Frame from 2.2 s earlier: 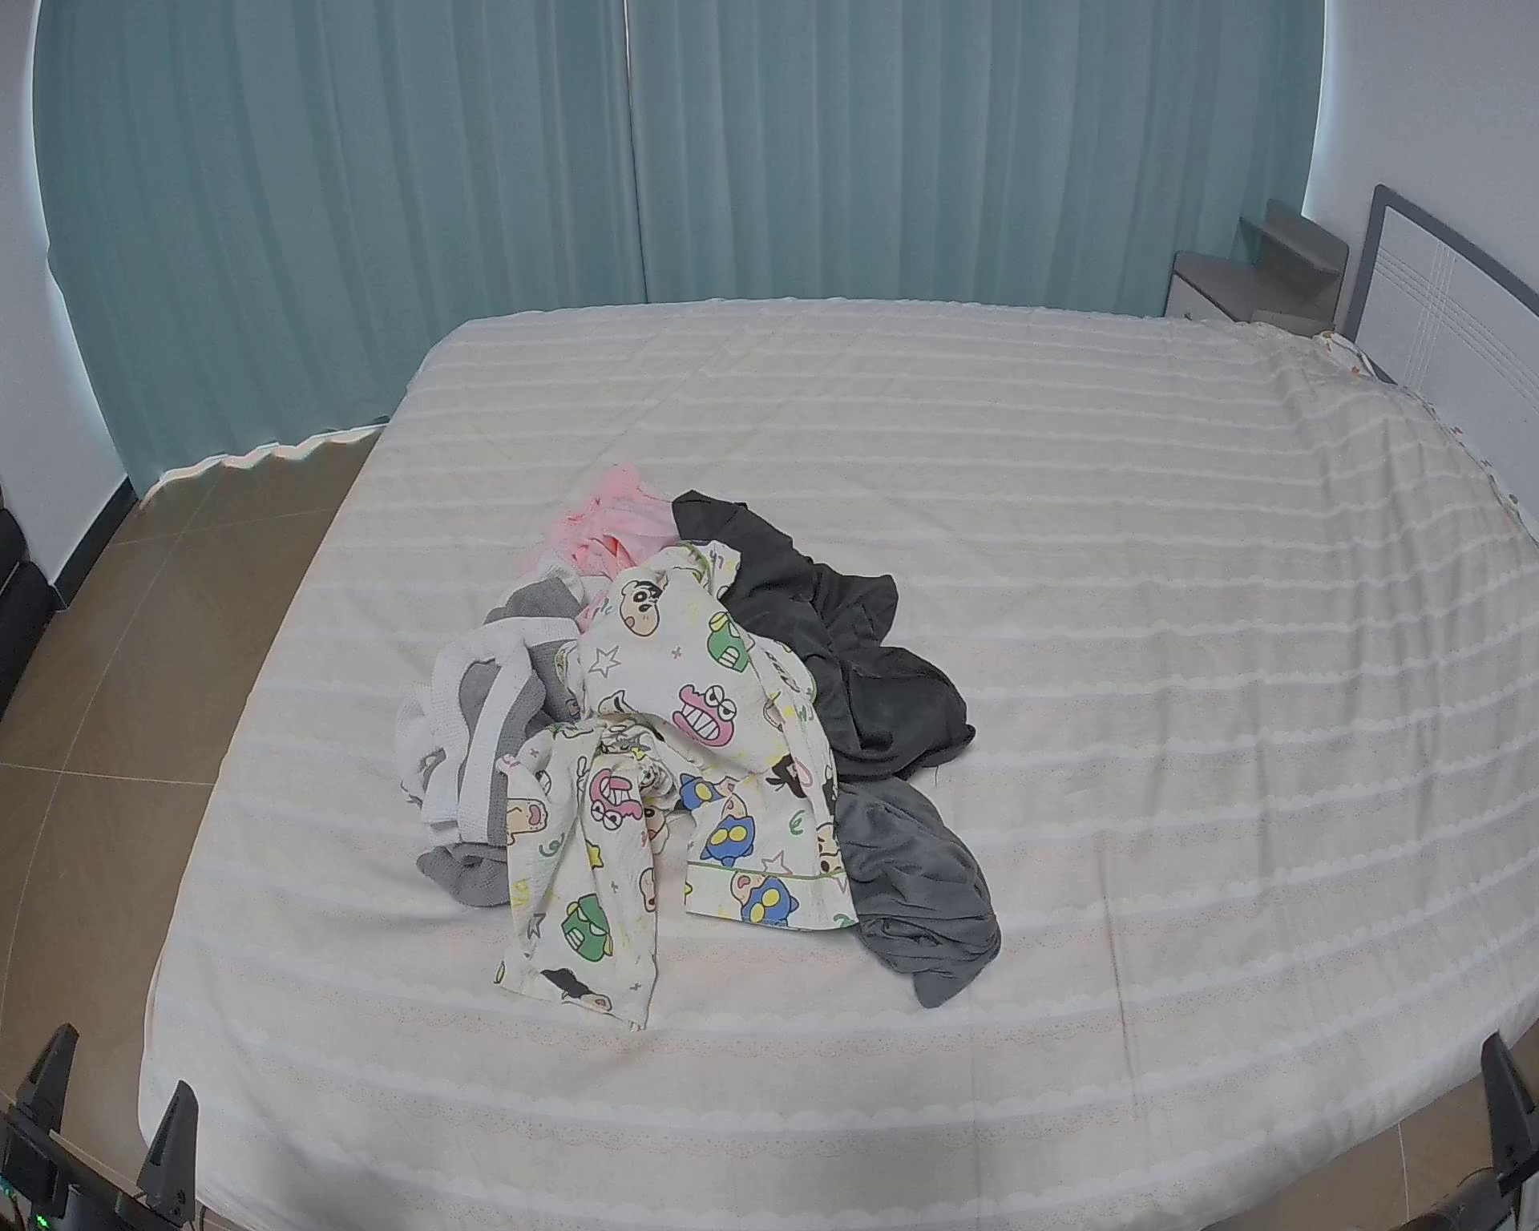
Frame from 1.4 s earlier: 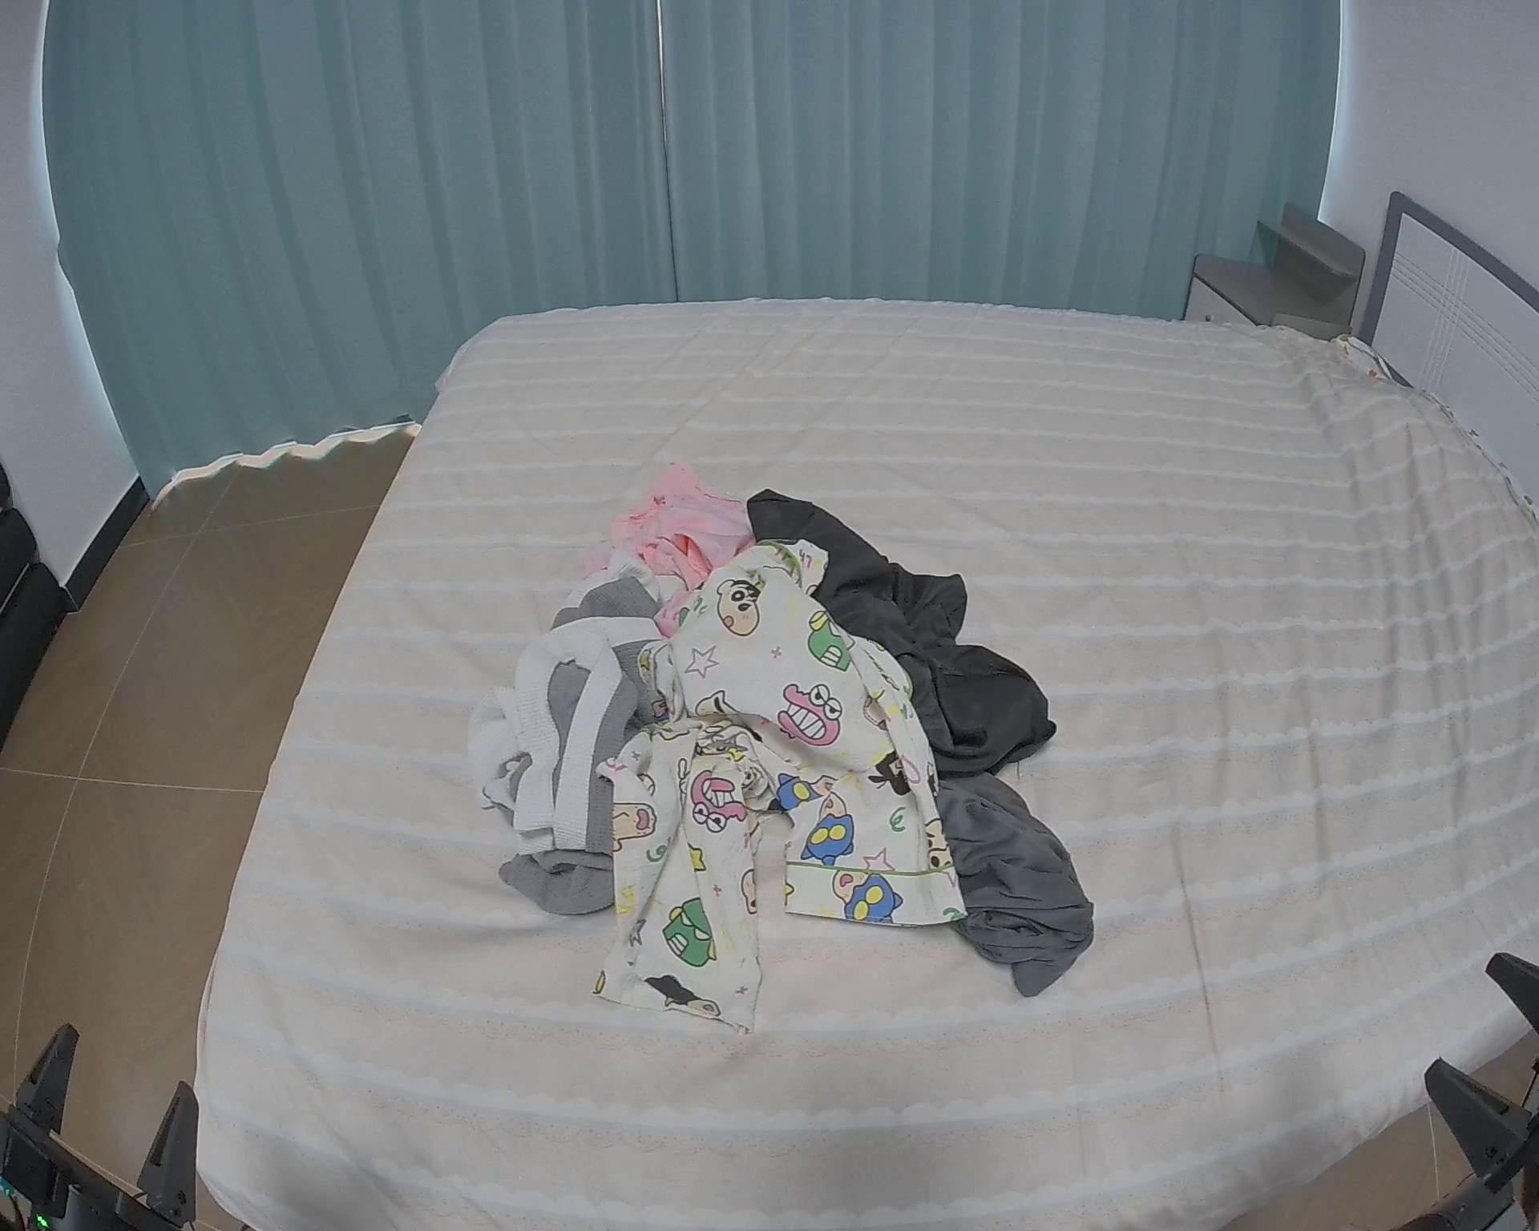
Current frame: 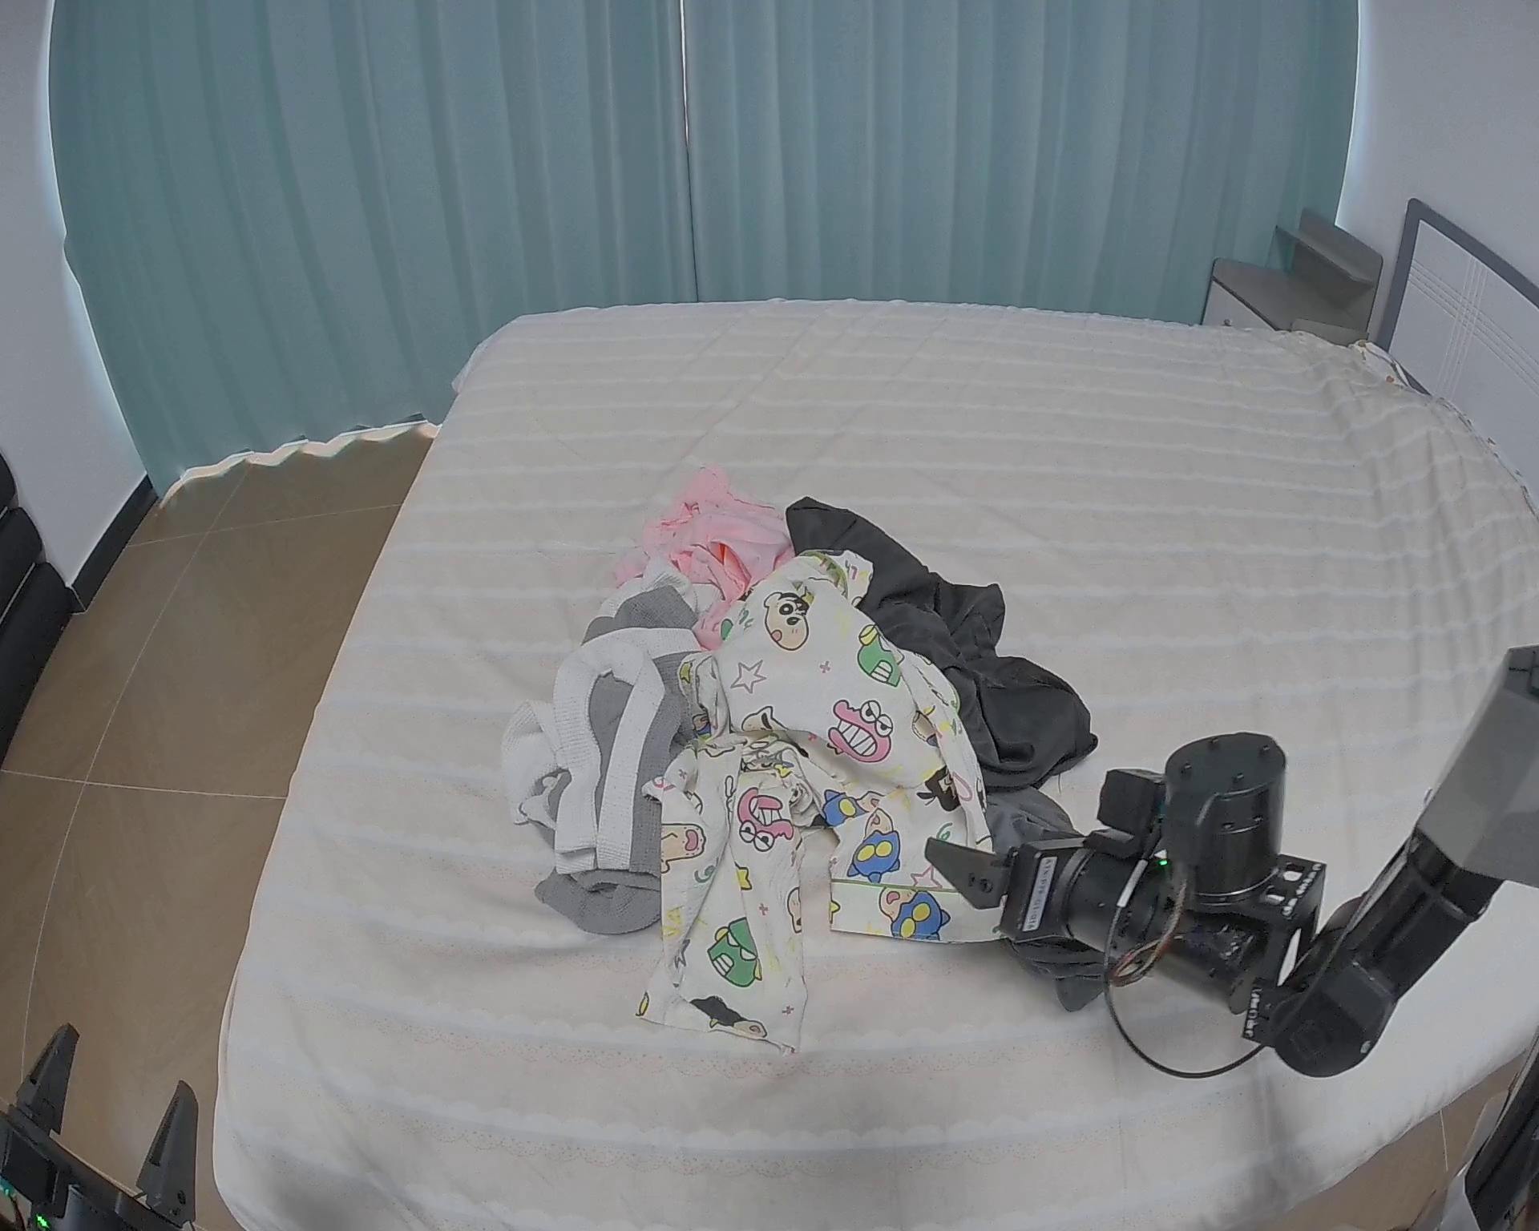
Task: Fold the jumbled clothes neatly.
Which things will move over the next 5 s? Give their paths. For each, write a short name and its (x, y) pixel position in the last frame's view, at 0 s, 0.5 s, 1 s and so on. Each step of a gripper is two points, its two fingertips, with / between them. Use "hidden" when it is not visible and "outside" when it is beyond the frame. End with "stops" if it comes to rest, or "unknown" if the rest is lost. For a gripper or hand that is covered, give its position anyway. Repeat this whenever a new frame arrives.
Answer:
white cartoon-print pajama shirt: (815, 789) (815, 789) (815, 789) (822, 785) (855, 780) (920, 766) (1000, 600) (949, 546) (899, 549) (870, 556) (891, 545)
robot's left gripper: (71, 1036)/(178, 1092) (72, 1037)/(178, 1092) (72, 1037)/(178, 1092) (72, 1037)/(178, 1092) (74, 1036)/(183, 1096) outside/(63, 1027) (306, 905)/(394, 1080) (558, 874)/(660, 1061) (655, 731)/(839, 821) (643, 689)/(837, 720) (617, 741)/(793, 768)
robot's right gripper: (934, 831)/(1045, 828) (881, 828)/(996, 820) (910, 810)/(919, 809) (957, 738)/(962, 738) (1038, 650)/(1042, 650) (1123, 441)/(1126, 442) outside outside outside outside outside

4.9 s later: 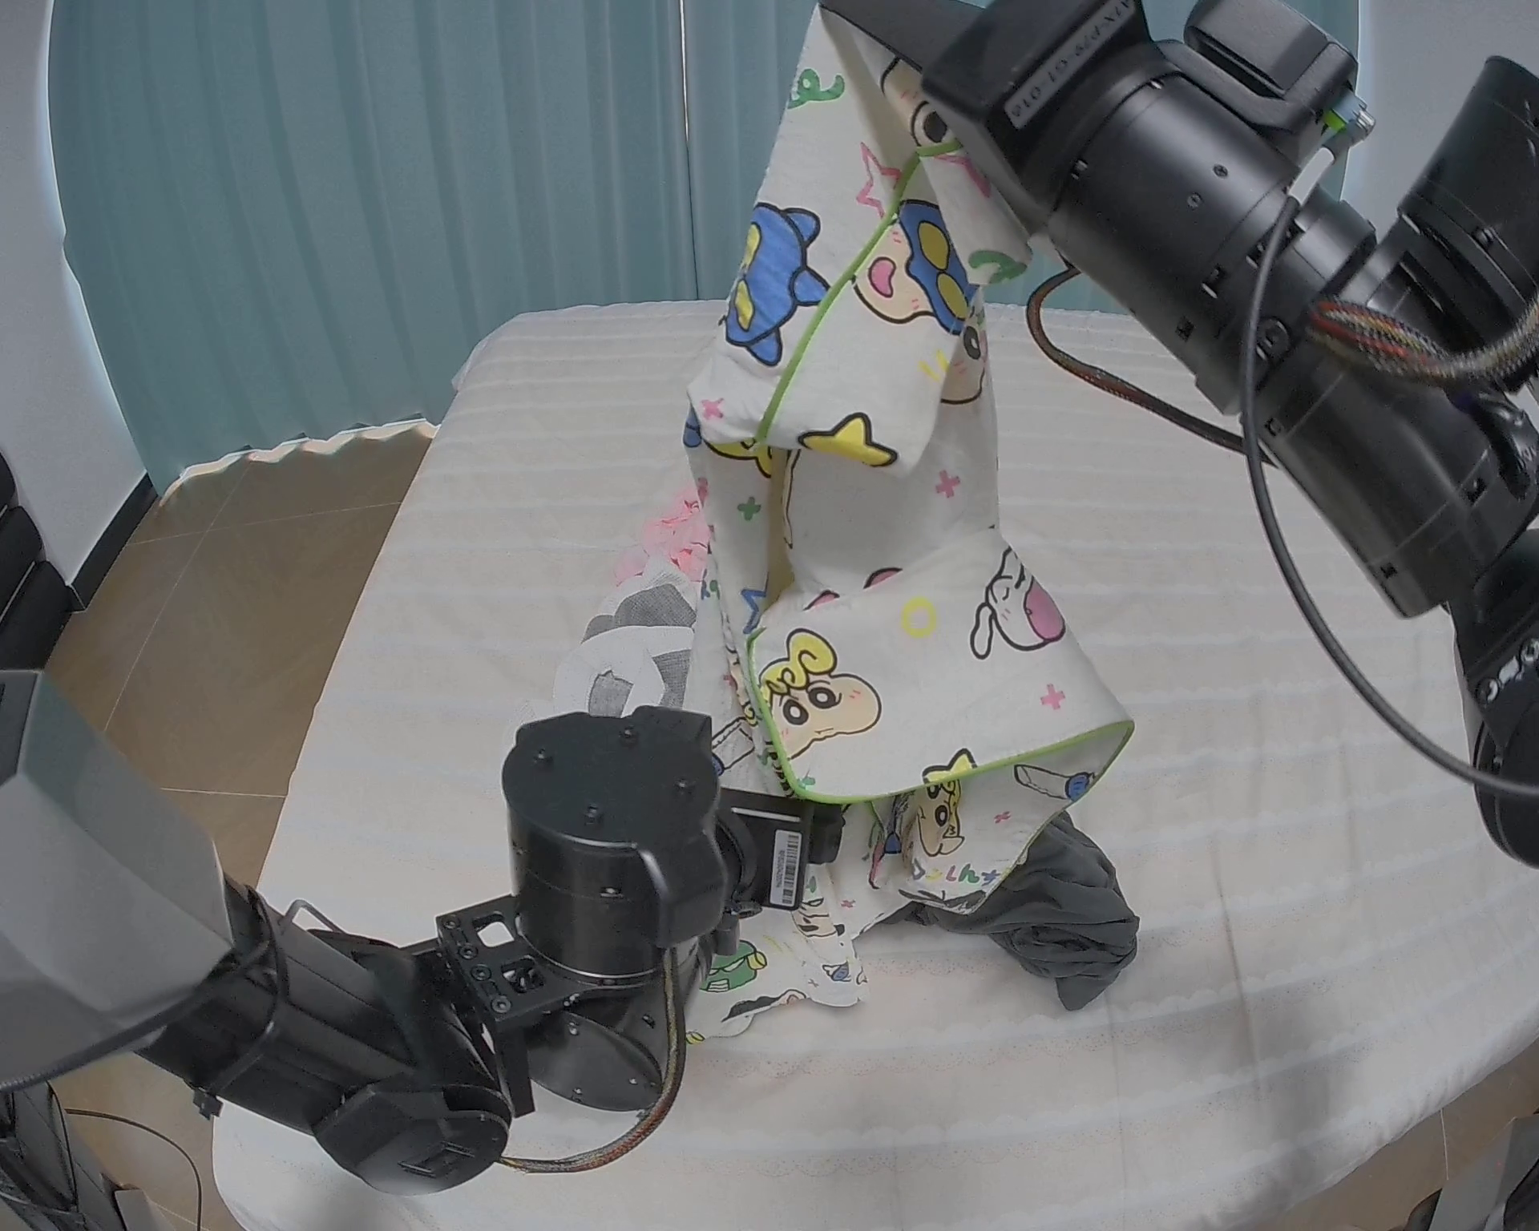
white cartoon-print pajama shirt: (885, 548) (914, 534) (919, 530) (932, 535) (950, 559) (965, 647) (969, 647) (952, 589) (938, 630) (929, 668) (922, 688)
robot's left gripper: (629, 719)/(810, 742) (573, 811)/(737, 851) (593, 832)/(750, 866) (622, 862)/(772, 896) (698, 954)/(705, 956) (645, 935)/(653, 936) (497, 667)/(505, 667) (381, 382)/(389, 380) (341, 447)/(348, 446) (319, 507)/(326, 507) (303, 523)/(309, 523)
robot's right gripper: outside outside outside outside outside (1101, 139)/(1105, 144) (1292, 184)/(1294, 189) (1450, 118)/(1449, 123) (1483, 198)/(1481, 204) (1513, 194)/(1511, 199) (1525, 212)/(1523, 217)

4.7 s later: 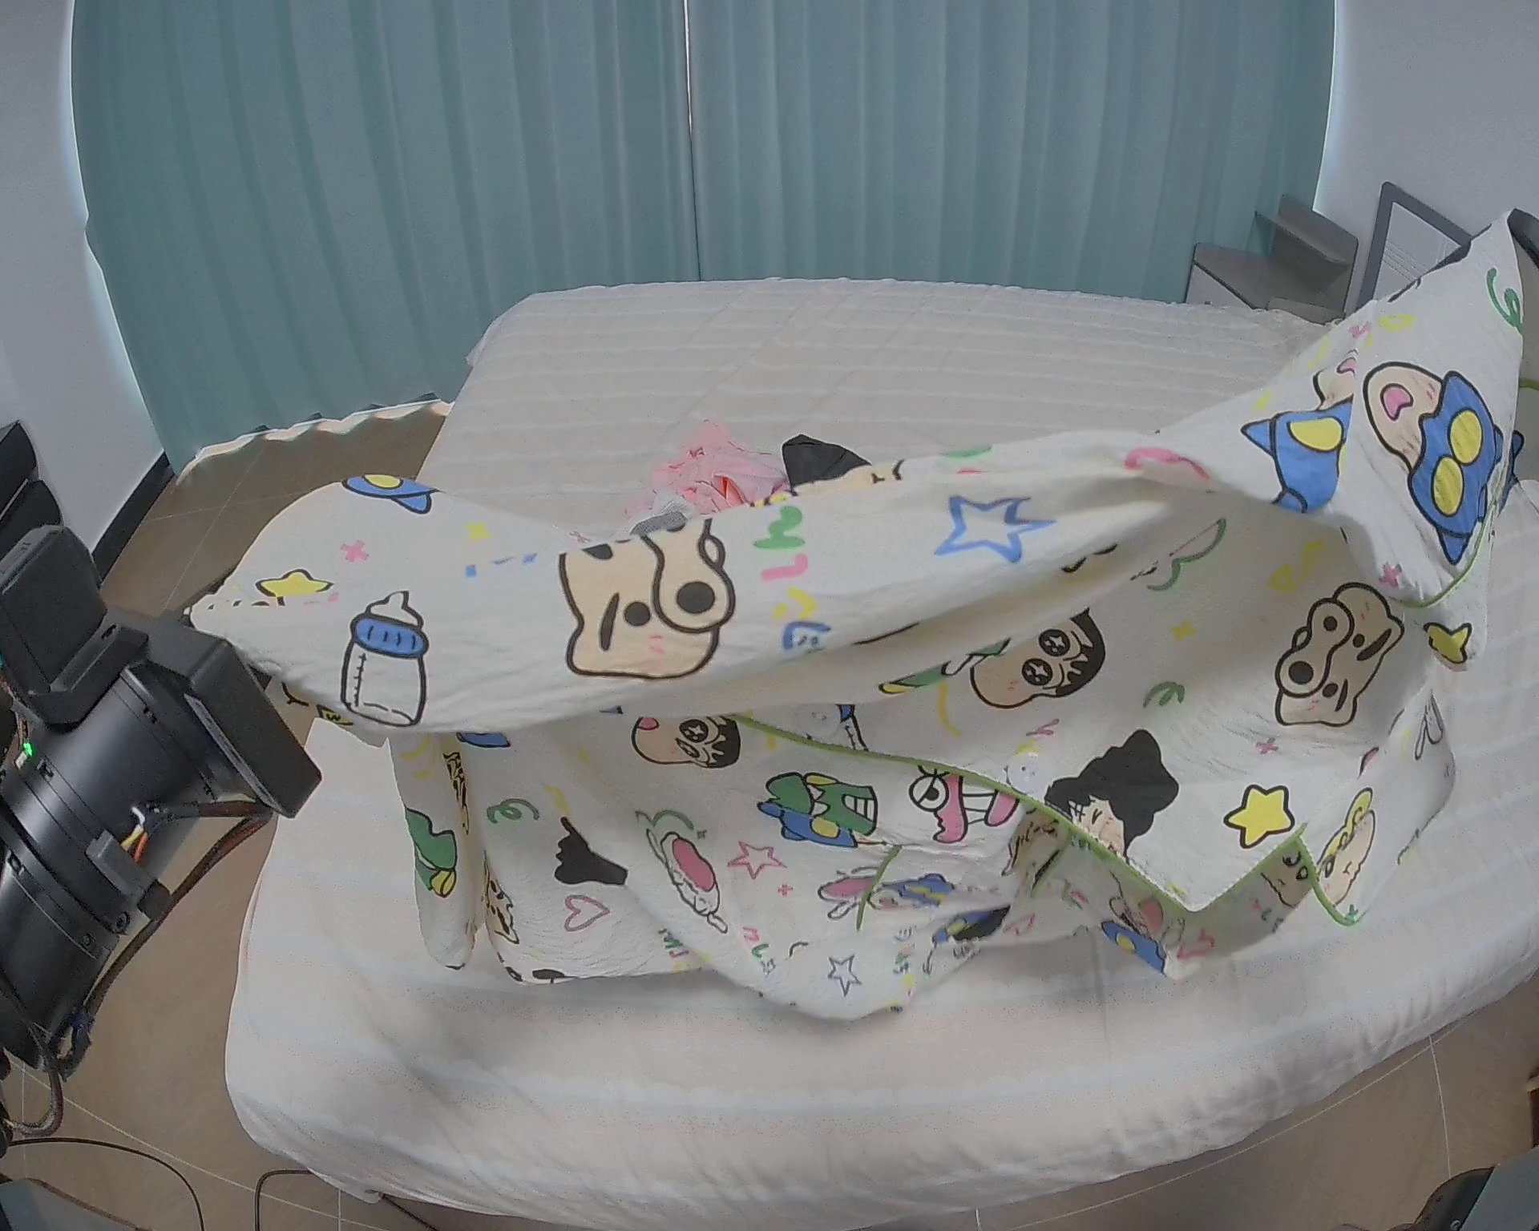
white cartoon-print pajama shirt: (926, 683) (920, 691) (916, 695) (911, 697) (909, 700) (913, 693) (914, 682) (914, 674) (914, 705) (943, 837) (957, 854)
robot's left gripper: (309, 518)/(315, 518) (304, 527)/(311, 527) (306, 525)/(313, 525) (308, 528)/(315, 528) (310, 539)/(317, 540) (310, 545)/(317, 546) (308, 552)/(315, 552) (308, 570)/(315, 571) (284, 626)/(290, 628) (283, 682)/(289, 685) (383, 806)/(390, 808)
robot's right gripper: (1524, 202)/(1522, 207) (1522, 225)/(1520, 229) (1521, 230)/(1518, 235) (1509, 241)/(1506, 246) (1499, 253)/(1497, 258) (1502, 240)/(1500, 244) (1506, 205)/(1504, 210) (1509, 205)/(1507, 210) outside outside (1443, 394)/(1441, 397)

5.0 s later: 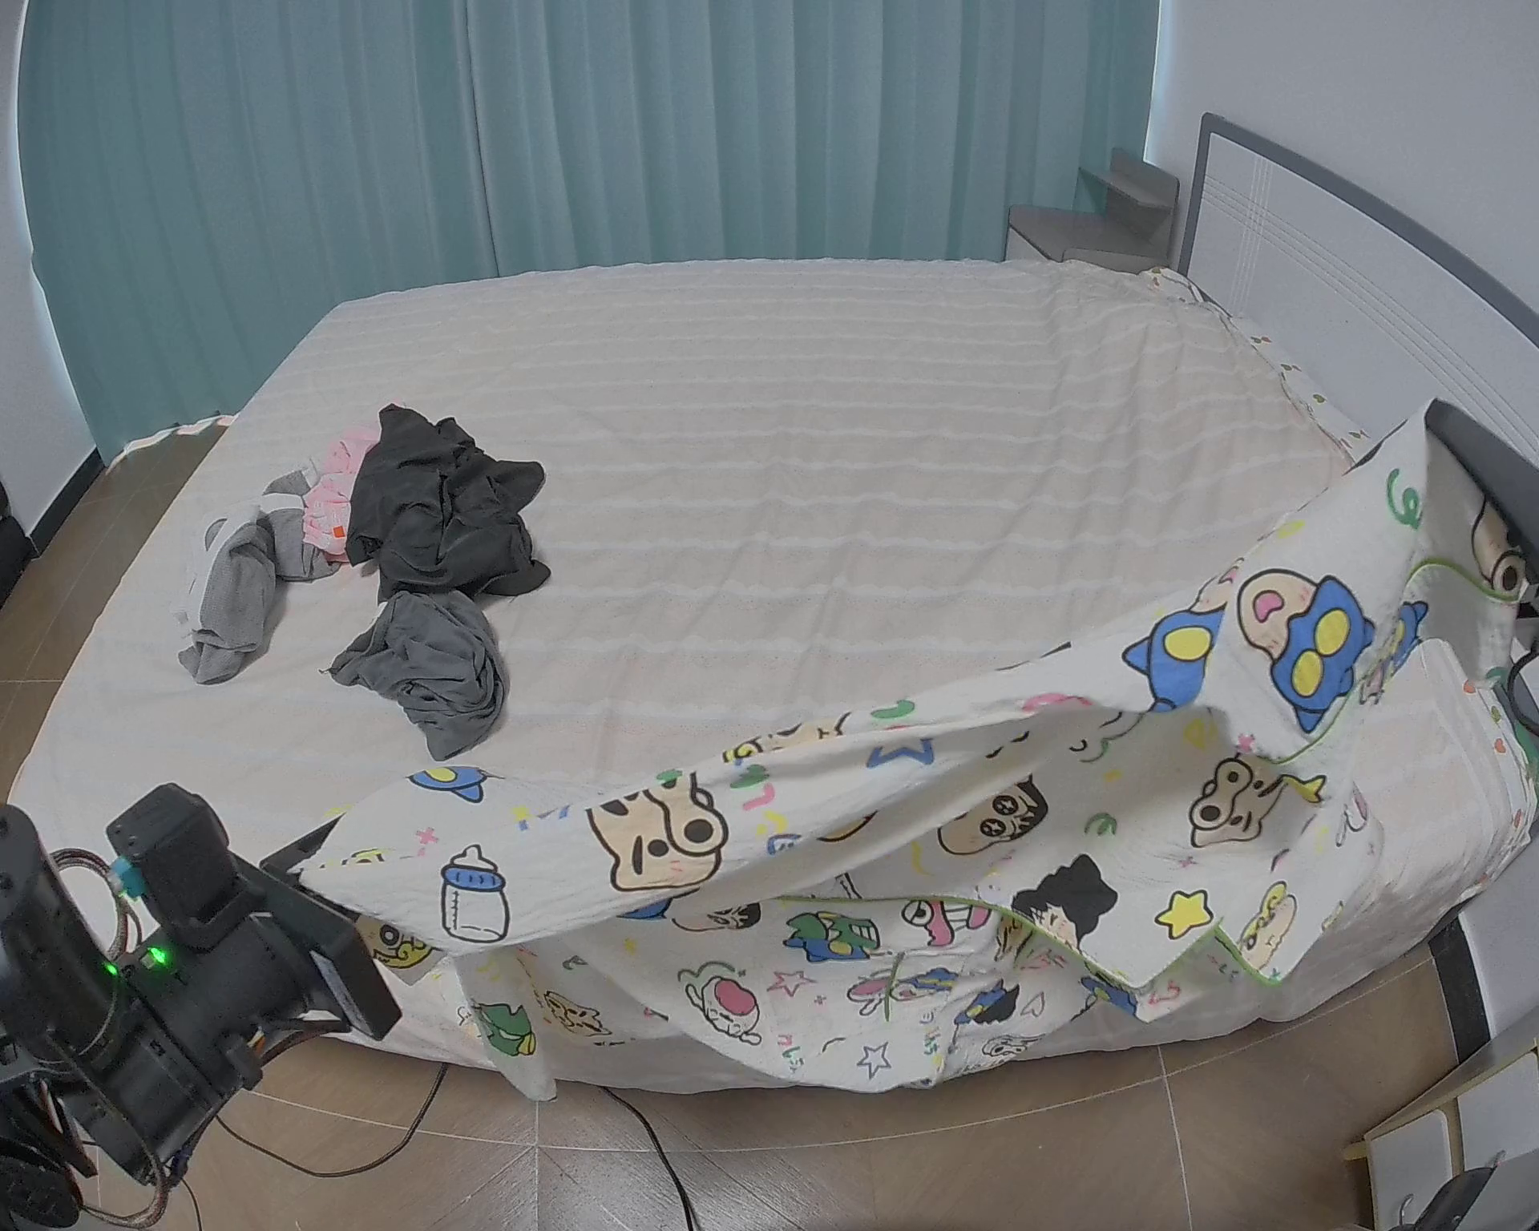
white cartoon-print pajama shirt: (957, 854) (931, 873) (905, 892) (873, 902) (851, 906) (841, 908) stops
robot's left gripper: (383, 806)/(390, 808) (471, 768)/(477, 769) (547, 738)/(553, 738) (594, 736)/(599, 736) (573, 736)/(622, 718) (458, 700)/(549, 649) (375, 672)/(458, 614) (402, 809)/(476, 744) (436, 925)/(473, 822) stops
robot's right gripper: (1443, 394)/(1441, 397) (1330, 438)/(1331, 440) (1228, 435)/(1230, 438) (1120, 510)/(1123, 512) (1045, 538)/(1094, 572) (1108, 533)/(1165, 598) (1168, 546)/(1214, 625) (1187, 721)/(1229, 783) (1156, 869)/(1202, 890) (1120, 889)/(1167, 907) (1112, 904)/(1147, 917)

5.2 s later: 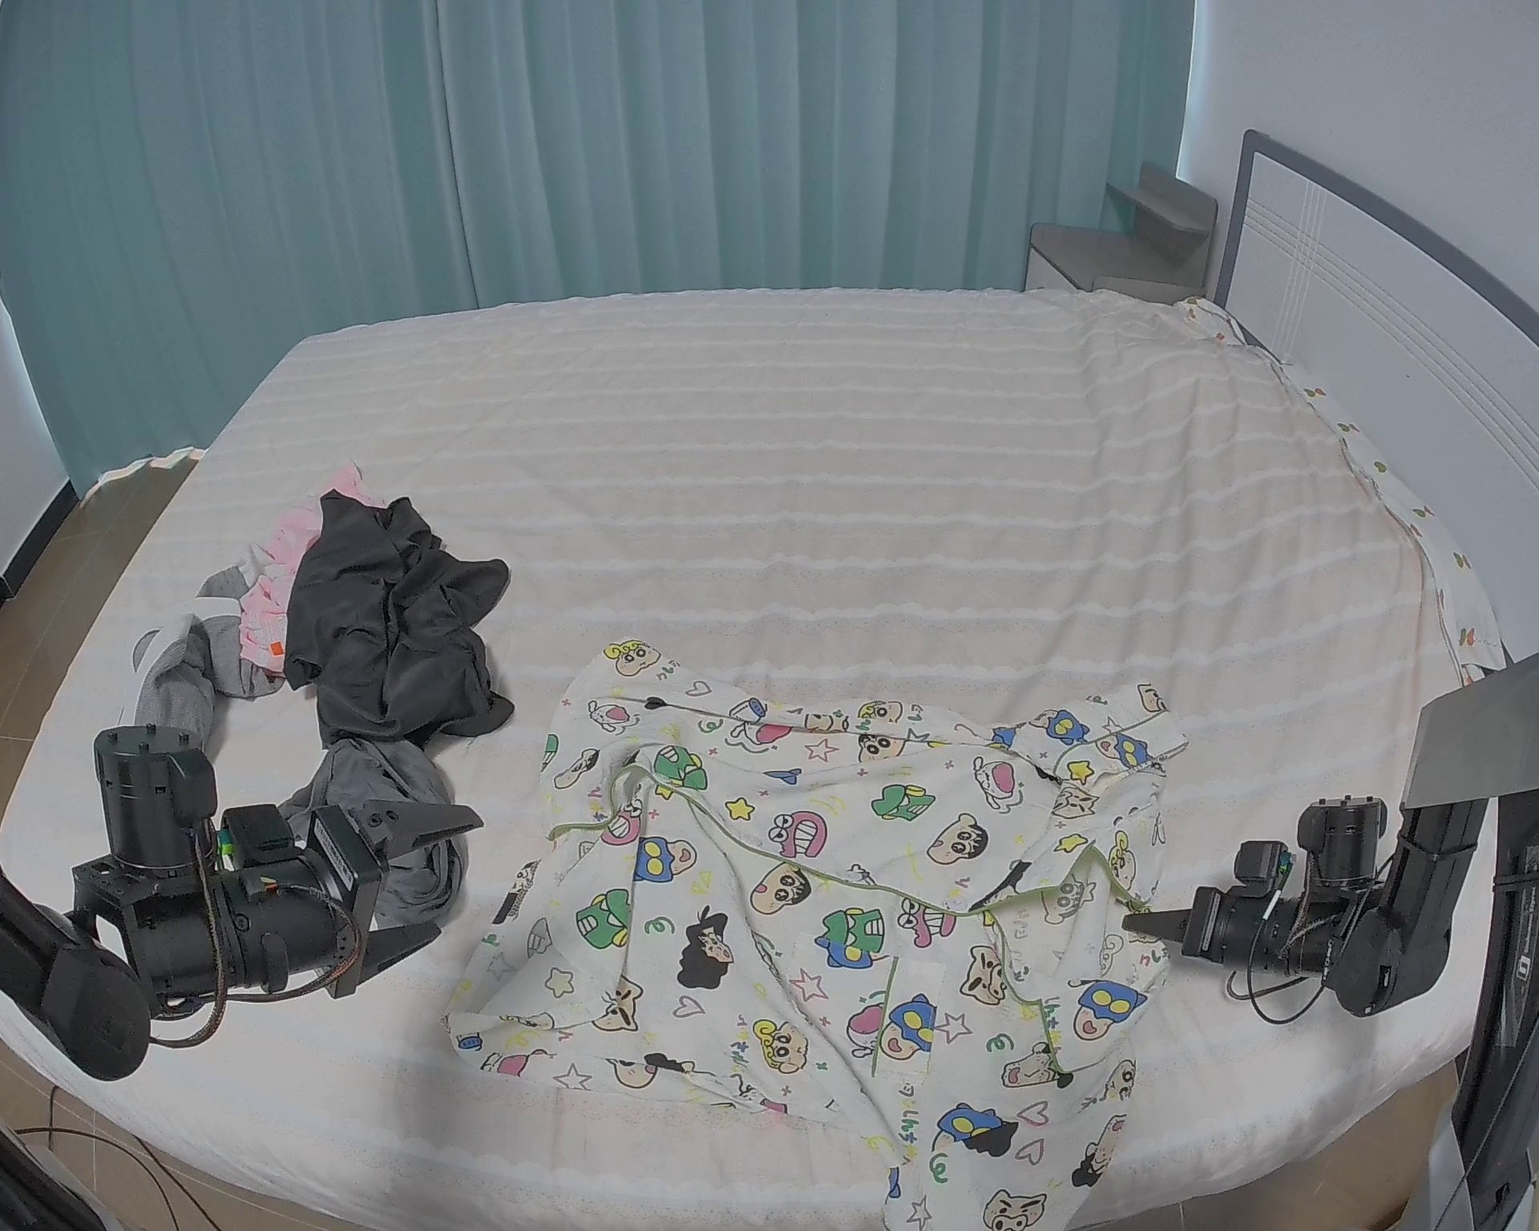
white cartoon-print pajama shirt: (839, 914) (843, 914) (859, 914) (888, 910) stops
robot's left gripper: (431, 922)/(466, 816) (437, 930)/(471, 823) (438, 936)/(475, 832) (443, 944)/(481, 841) (472, 971)/(523, 875) (535, 964)/(604, 876) (573, 957)/(649, 877) (588, 945)/(659, 876) (610, 905)/(614, 901) (556, 824)/(561, 820) (535, 785)/(539, 781)
robot's right gripper: (1126, 910)/(1130, 912) (1151, 895)/(1153, 896) (1226, 883)/(1228, 884) (1274, 862)/(1276, 864) (1284, 831)/(1309, 857) (1308, 793)/(1328, 854) (1302, 802)/(1320, 866) (1302, 800)/(1321, 864) (1298, 802)/(1316, 866) stops

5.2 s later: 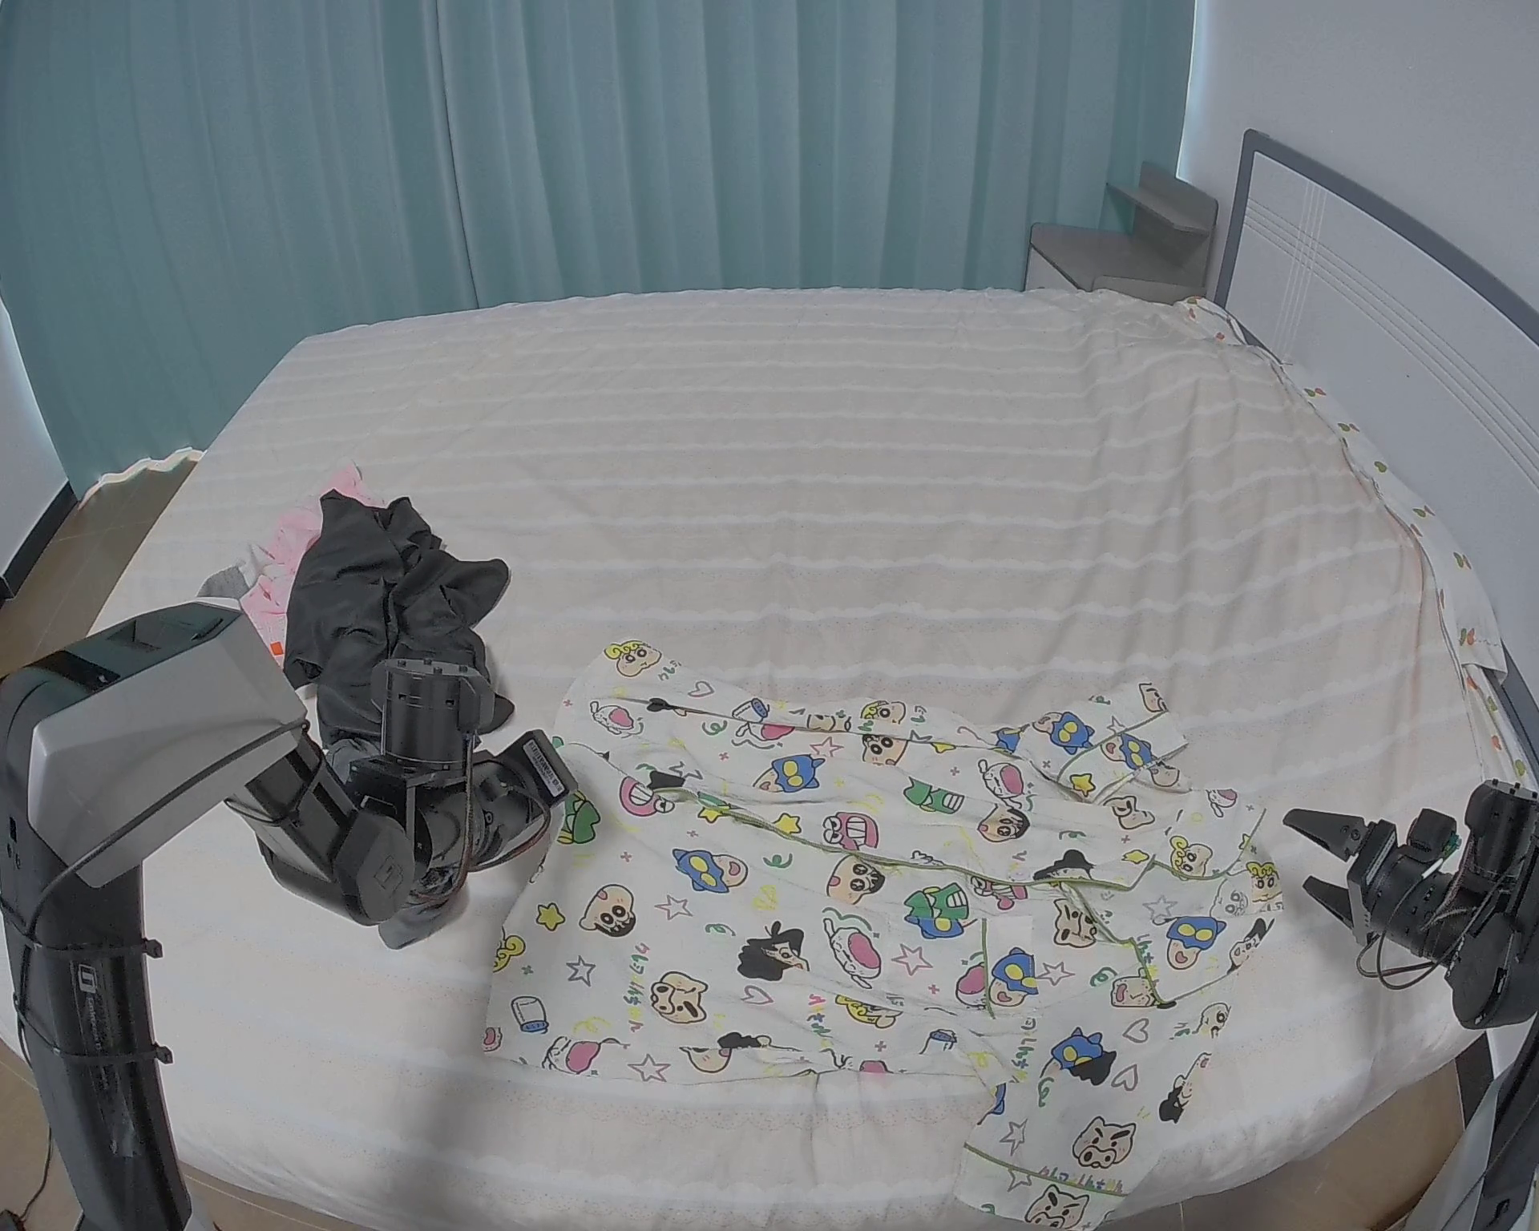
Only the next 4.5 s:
white cartoon-print pajama shirt: (892, 906) (892, 906) (892, 906) (892, 906) (892, 906) (892, 906) (882, 917) (868, 931) stops
robot's left gripper: (551, 774)/(555, 771) (493, 802)/(562, 746) (437, 904)/(515, 840) (460, 1026)/(546, 967) (486, 1040)/(574, 988) (525, 1019)/(529, 1017) (503, 1074)/(507, 1071) (484, 1132)/(488, 1130) stops
robot's right gripper: (1291, 809)/(1310, 872) (1291, 810)/(1310, 873) (1290, 814)/(1309, 877) (1289, 816)/(1309, 879) (1289, 815)/(1309, 878) (1289, 815)/(1309, 878) (1287, 823)/(1308, 884) (1274, 860)/(1298, 908) (1237, 950)/(1274, 975) (1183, 1040)/(1231, 1040)

